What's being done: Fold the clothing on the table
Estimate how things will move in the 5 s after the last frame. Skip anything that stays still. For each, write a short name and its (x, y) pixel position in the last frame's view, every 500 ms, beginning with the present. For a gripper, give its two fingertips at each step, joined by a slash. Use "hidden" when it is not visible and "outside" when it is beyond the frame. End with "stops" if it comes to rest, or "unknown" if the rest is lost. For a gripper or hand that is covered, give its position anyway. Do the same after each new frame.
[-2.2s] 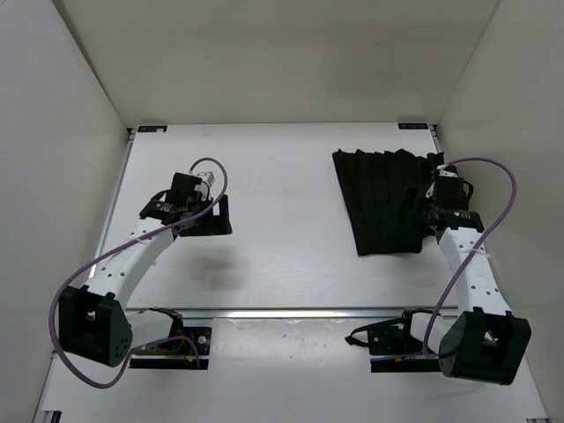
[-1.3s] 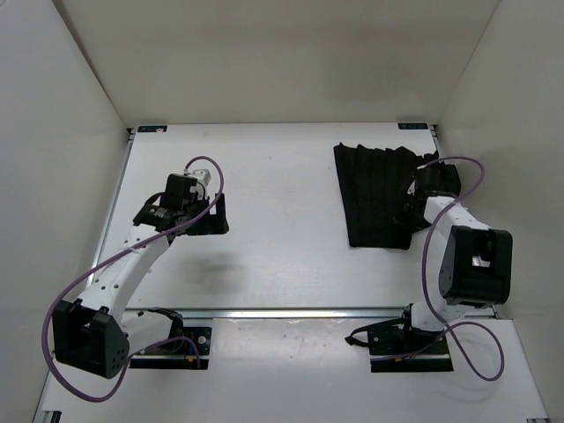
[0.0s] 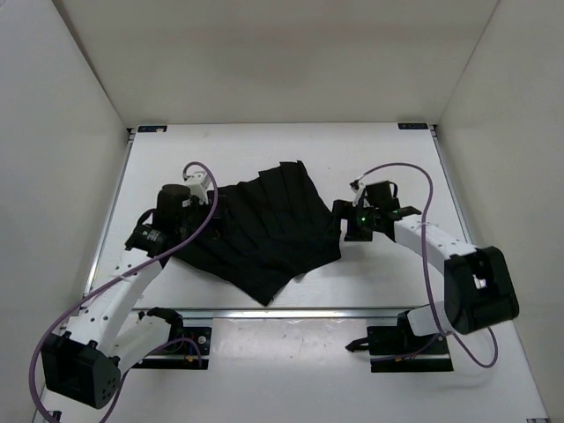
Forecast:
black pleated skirt: (259, 232) (259, 232) (267, 228) (281, 221) (291, 213) (291, 205) (291, 196) (291, 192) (289, 206) (288, 219) (286, 230)
robot's left gripper: (217, 224)/(243, 223) (225, 271)/(248, 264) (227, 278)/(245, 268) (237, 268)/(241, 266) (235, 234)/(251, 230) (237, 257)/(260, 252) (254, 262)/(259, 260) (247, 177)/(247, 177) (251, 151)/(252, 151) (216, 260)/(244, 257) (213, 255)/(239, 252)
robot's right gripper: (324, 236)/(343, 238) (331, 236)/(353, 237) (329, 232)/(329, 232) (337, 229)/(337, 229) (336, 247)/(351, 248) (343, 240)/(360, 242) (344, 246)/(344, 246) (342, 174)/(342, 174) (362, 158)/(362, 158) (342, 245)/(361, 249) (343, 252)/(353, 256)

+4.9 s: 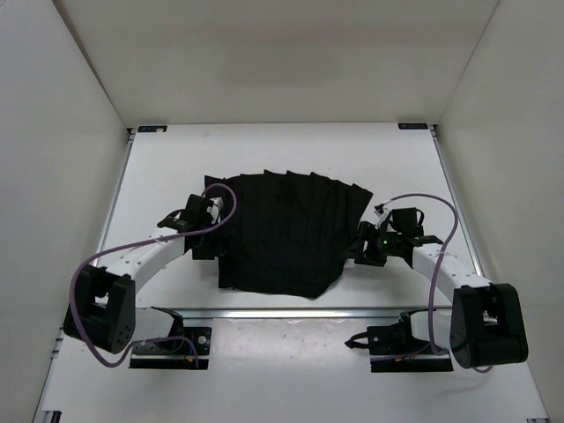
black pleated skirt: (286, 231) (286, 227) (295, 212) (295, 210) (295, 209) (295, 209) (295, 209) (295, 208) (293, 208) (294, 212) (294, 190)
robot's left gripper: (213, 257)/(239, 253) (231, 231)/(234, 230) (229, 205)/(250, 201) (220, 222)/(244, 219) (223, 232)/(242, 228) (220, 239)/(243, 235) (220, 253)/(240, 249) (227, 253)/(243, 249) (244, 254)/(244, 254) (242, 262)/(243, 262) (245, 214)/(246, 214)
robot's right gripper: (343, 256)/(353, 259) (341, 219)/(341, 219) (356, 175)/(363, 178) (350, 213)/(364, 219) (356, 211)/(357, 211) (348, 203)/(364, 208) (328, 257)/(343, 259) (322, 257)/(329, 258) (335, 242)/(335, 242) (339, 259)/(339, 259) (341, 205)/(341, 205)

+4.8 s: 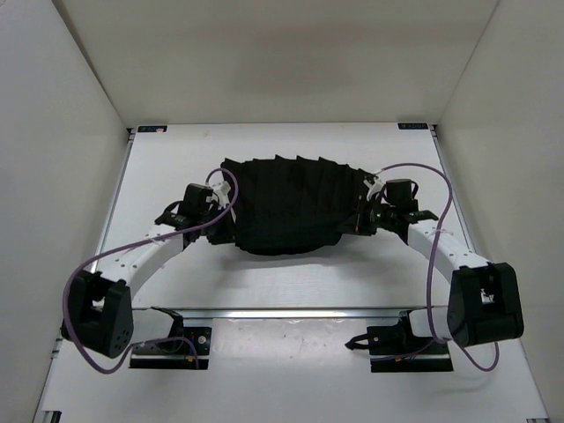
black pleated skirt: (293, 204) (297, 172) (291, 213) (289, 209) (289, 206) (289, 205) (290, 205) (290, 204) (290, 204) (290, 204) (301, 201)
robot's left gripper: (241, 238)/(242, 238) (247, 187)/(248, 187) (235, 225)/(236, 225) (227, 183)/(252, 177) (250, 182)/(251, 182) (260, 199)/(260, 198) (240, 192)/(241, 192) (223, 181)/(250, 177) (216, 214)/(243, 211) (219, 214)/(243, 211) (235, 212)/(247, 211)
robot's right gripper: (337, 229)/(337, 229) (345, 180)/(345, 180) (338, 231)/(338, 231) (330, 178)/(344, 188) (329, 192)/(329, 192) (313, 197)/(313, 197) (336, 190)/(336, 190) (337, 176)/(355, 180) (339, 219)/(360, 223) (342, 213)/(361, 215) (352, 212)/(352, 212)

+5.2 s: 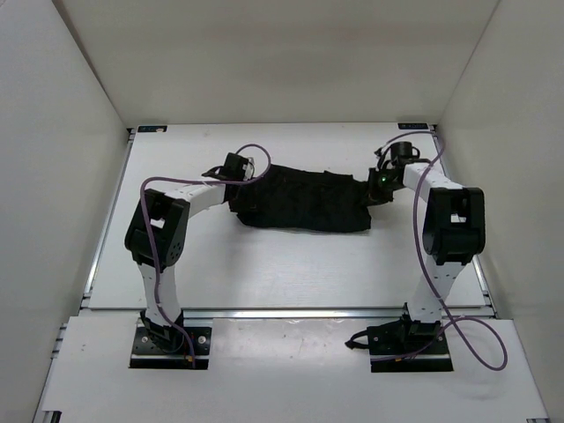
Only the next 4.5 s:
black pleated skirt: (305, 200) (312, 193) (306, 195) (299, 200) (294, 200) (293, 199) (293, 198) (294, 196) (297, 194) (299, 193)
robot's left gripper: (246, 212)/(258, 212) (280, 214)/(290, 214) (278, 215)/(287, 213) (272, 221)/(280, 217) (268, 222)/(275, 217) (246, 206)/(259, 192) (258, 183)/(263, 179) (291, 219)/(291, 219) (272, 224)/(273, 224) (243, 178)/(267, 170)
robot's right gripper: (360, 204)/(360, 204) (307, 169)/(307, 169) (281, 196)/(281, 196) (265, 195)/(265, 195) (261, 207)/(261, 207) (262, 192)/(276, 193) (322, 188)/(322, 188) (314, 209)/(314, 209) (321, 206)/(321, 206) (324, 153)/(339, 154)

